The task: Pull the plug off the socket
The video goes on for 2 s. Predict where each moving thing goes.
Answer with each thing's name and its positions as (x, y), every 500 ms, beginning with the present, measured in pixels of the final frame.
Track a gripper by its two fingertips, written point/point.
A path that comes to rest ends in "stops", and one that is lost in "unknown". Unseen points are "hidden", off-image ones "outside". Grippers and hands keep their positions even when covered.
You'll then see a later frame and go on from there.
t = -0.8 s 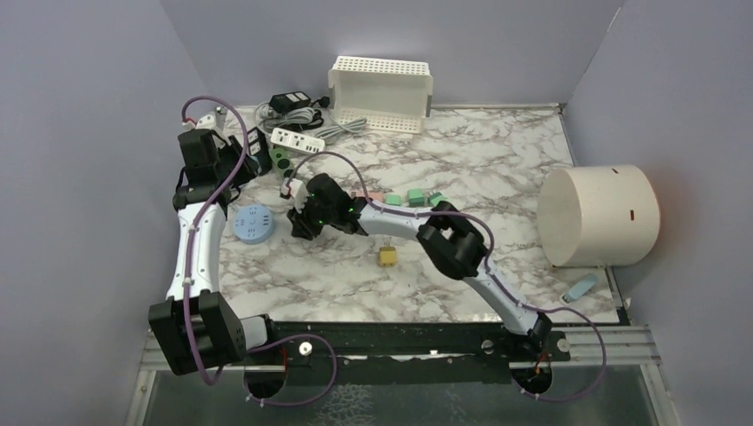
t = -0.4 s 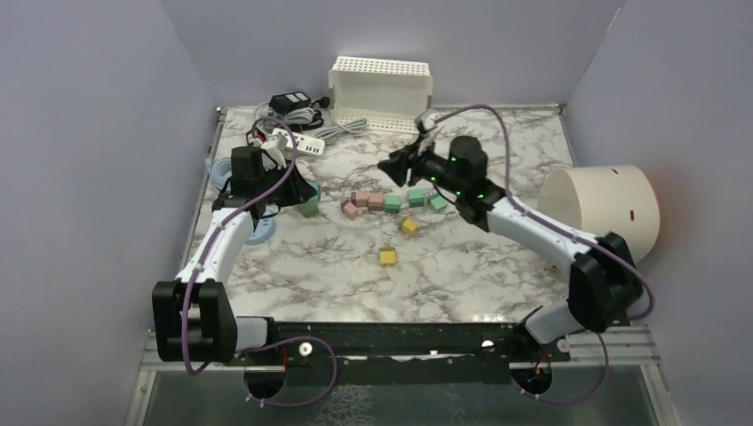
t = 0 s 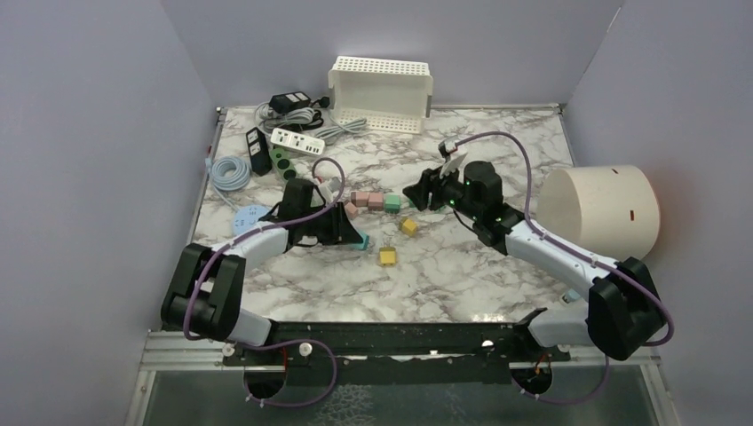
teal plug: (360, 241) (373, 255) stops
robot's left gripper: (357, 240)/(362, 239) (369, 254)/(379, 253) (336, 222)/(364, 224) (255, 165)/(291, 161) (248, 149)/(286, 148)
robot's right gripper: (404, 189)/(417, 182) (404, 203)/(426, 194) (408, 198)/(436, 188) (466, 165)/(494, 170) (471, 157)/(500, 165)

